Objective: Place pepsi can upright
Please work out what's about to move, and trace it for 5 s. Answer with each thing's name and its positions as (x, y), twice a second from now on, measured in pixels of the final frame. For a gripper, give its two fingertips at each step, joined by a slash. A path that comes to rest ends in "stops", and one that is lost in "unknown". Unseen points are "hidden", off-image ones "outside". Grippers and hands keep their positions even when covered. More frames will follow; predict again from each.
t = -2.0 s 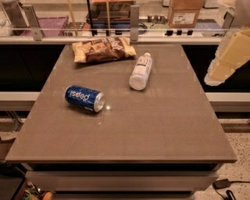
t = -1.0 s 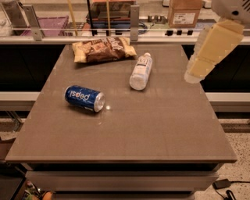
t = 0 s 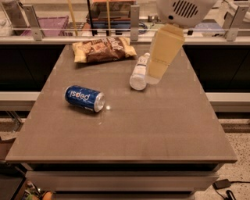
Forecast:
robot gripper with yellow fingers: (152, 82)/(155, 67) (137, 85)/(142, 69) (125, 90)/(131, 73) (124, 89)/(130, 72) (119, 86)/(125, 70) (109, 86)/(116, 69) (96, 90)/(105, 72) (87, 98)/(99, 76) (82, 103)/(96, 79) (77, 107)/(93, 82) (70, 112)/(89, 85)

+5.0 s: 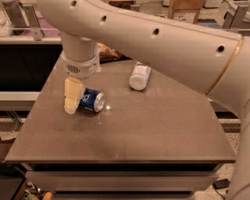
blue Pepsi can: (84, 98) (84, 98) (85, 98) (86, 97) (86, 96) (87, 91) (87, 85) (83, 81) (78, 77) (76, 76) (75, 76)
robot gripper with yellow fingers: (70, 112)/(89, 85) (70, 113)/(87, 88) (76, 108)/(87, 91) (79, 104)/(86, 93) (79, 103)/(86, 92) (81, 98)/(88, 87) (81, 93)/(88, 82) (77, 89)/(84, 78) (72, 85)/(79, 74) (70, 84)/(77, 73) (69, 85)/(77, 73)

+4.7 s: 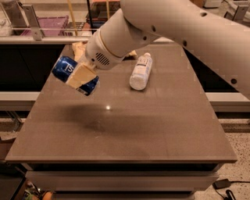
blue Pepsi can: (75, 76) (75, 77) (72, 79) (69, 81) (67, 82) (65, 79) (69, 80) (75, 84) (76, 85) stops
robot gripper with yellow fingers: (70, 84)/(77, 73) (69, 85)/(77, 73) (66, 87)/(74, 75) (62, 89)/(71, 77) (60, 89)/(70, 77) (59, 87)/(69, 74) (64, 88)/(73, 75) (69, 92)/(78, 79) (71, 93)/(79, 80) stops

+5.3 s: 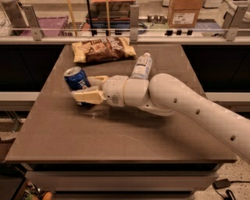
blue Pepsi can: (80, 86) (91, 84) (97, 81) (92, 80) (87, 79) (83, 79) (78, 80) (75, 84) (74, 89) stops
robot gripper with yellow fingers: (73, 95)/(82, 82) (85, 94)/(93, 80) (91, 91)/(101, 77) (87, 90)/(96, 76) (82, 89)/(90, 74) (78, 88)/(85, 74) (73, 90)/(81, 75) (71, 95)/(79, 79) (69, 99)/(77, 84) (69, 100)/(77, 85) (68, 101)/(76, 86)

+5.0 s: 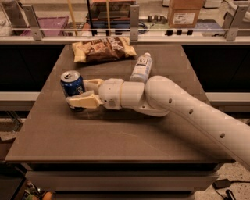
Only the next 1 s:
robot gripper with yellow fingers: (68, 101)/(76, 86) (67, 102)/(75, 83) (65, 108)/(74, 79)

